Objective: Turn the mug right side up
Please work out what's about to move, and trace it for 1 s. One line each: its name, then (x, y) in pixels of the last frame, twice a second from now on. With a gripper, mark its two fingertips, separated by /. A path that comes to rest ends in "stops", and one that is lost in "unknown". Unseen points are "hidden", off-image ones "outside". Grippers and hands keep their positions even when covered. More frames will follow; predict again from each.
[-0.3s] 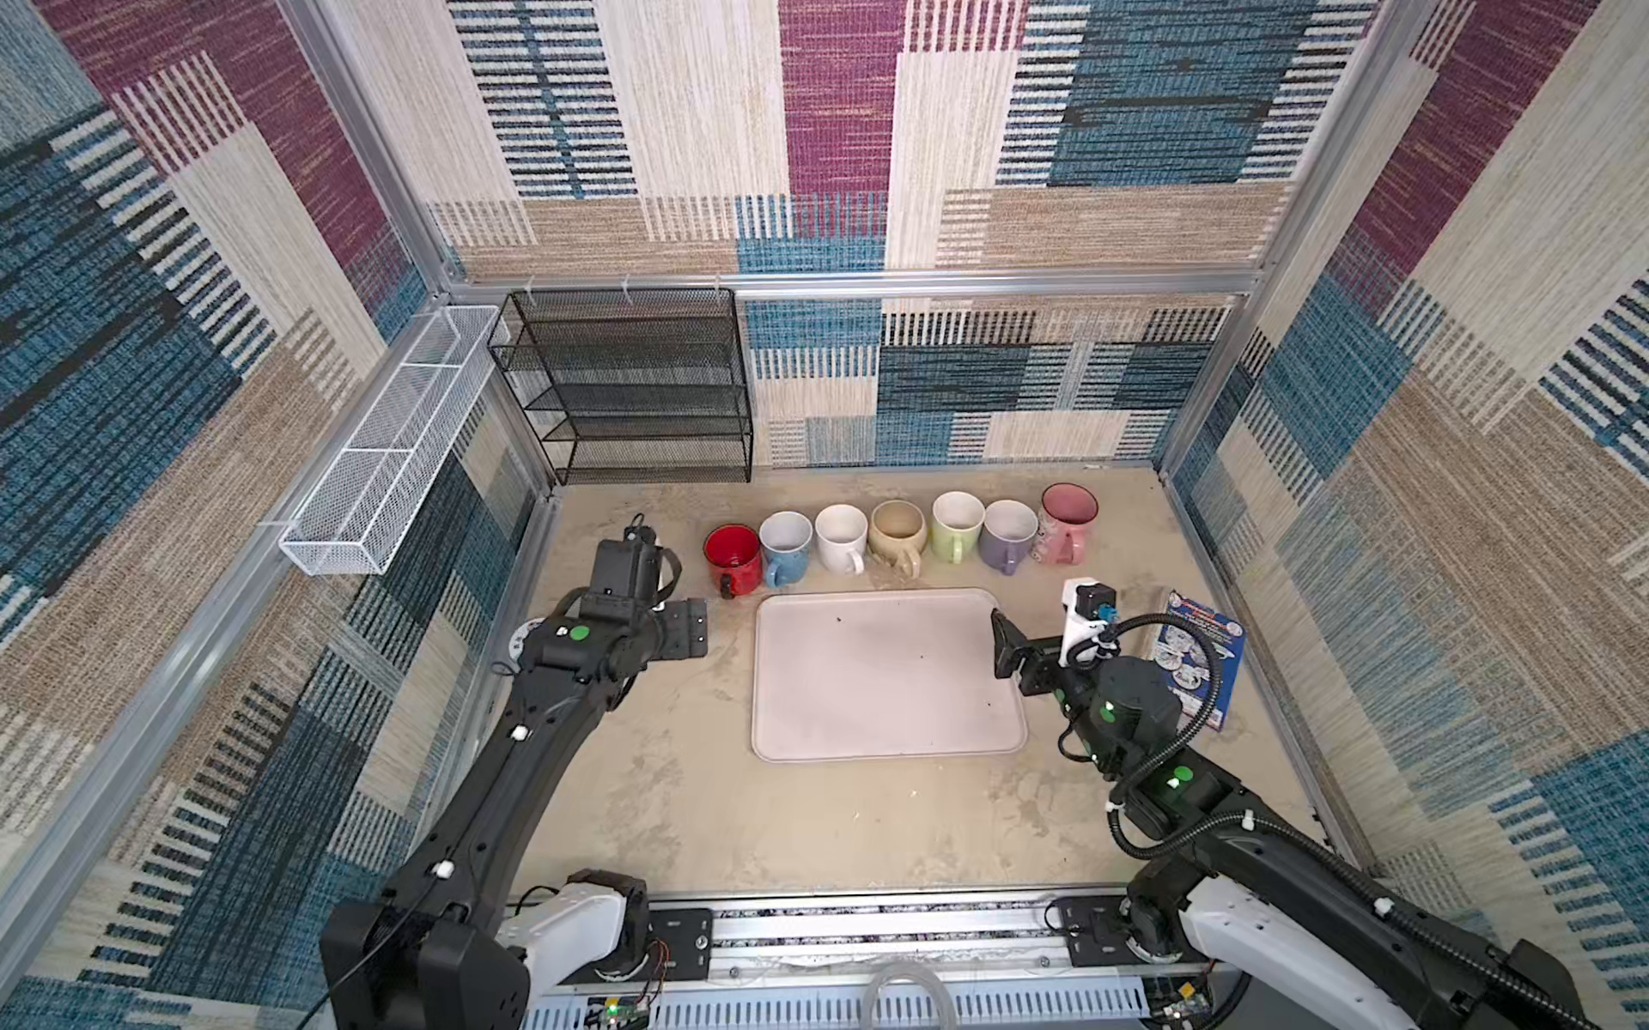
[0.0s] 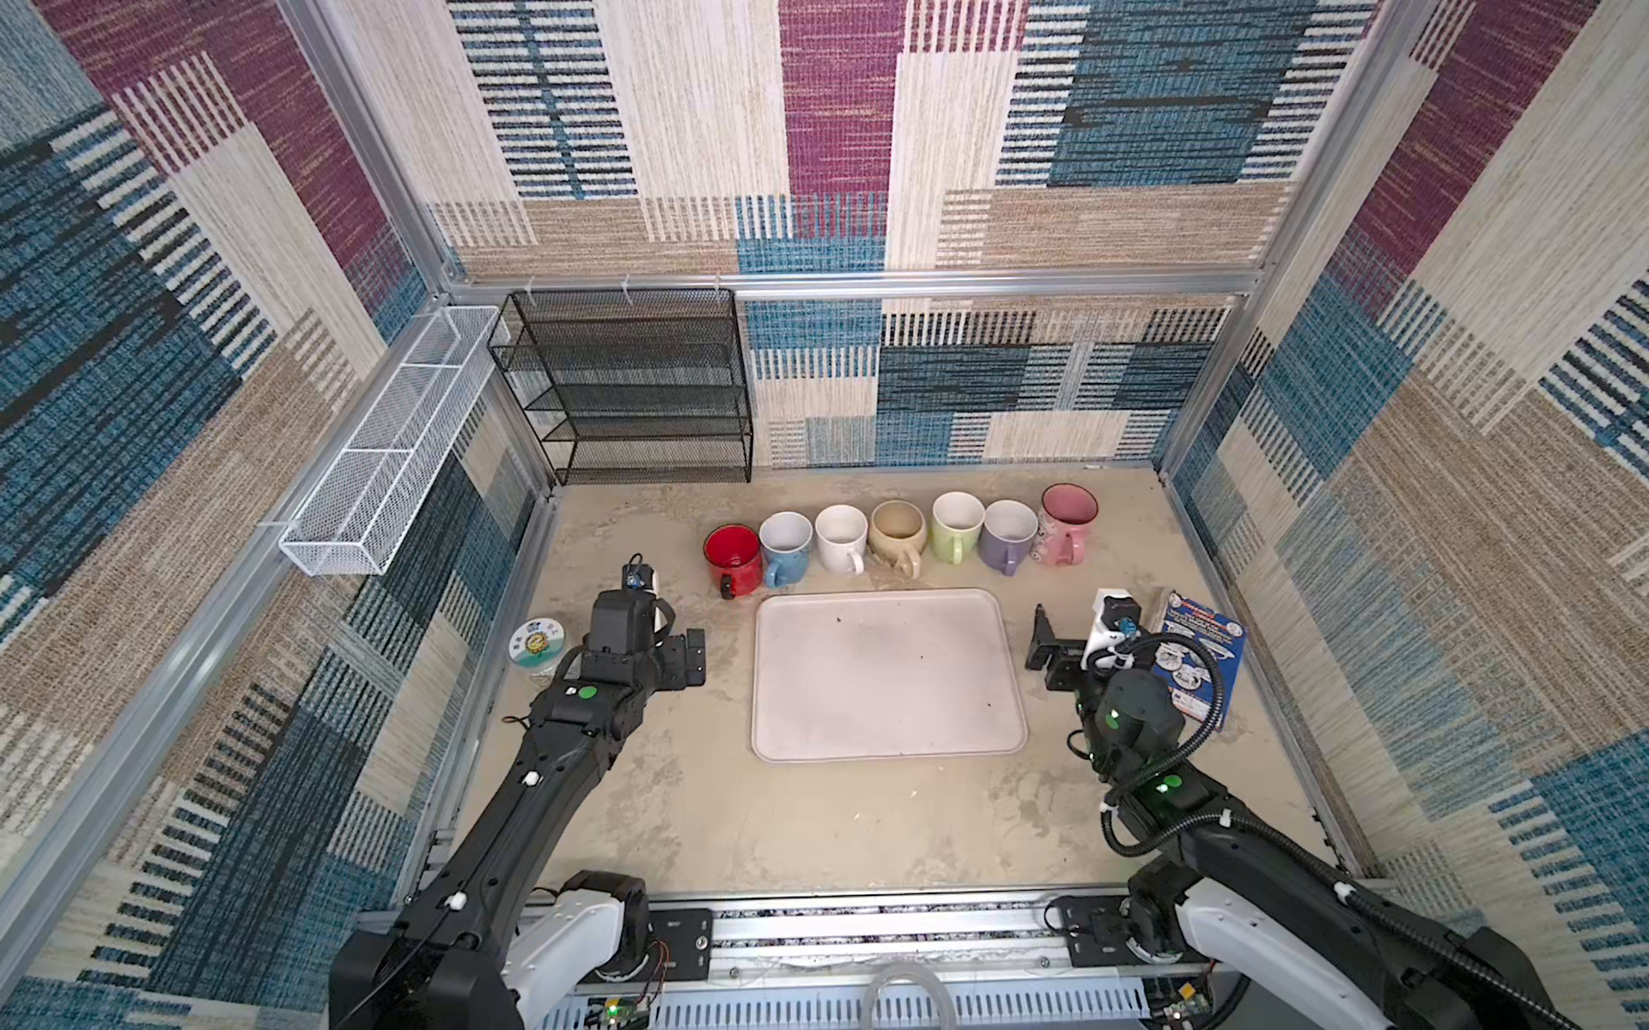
robot's right gripper: (1039, 609)/(1115, 612) (1084, 619)/(1155, 633) (1086, 616)/(1157, 630)

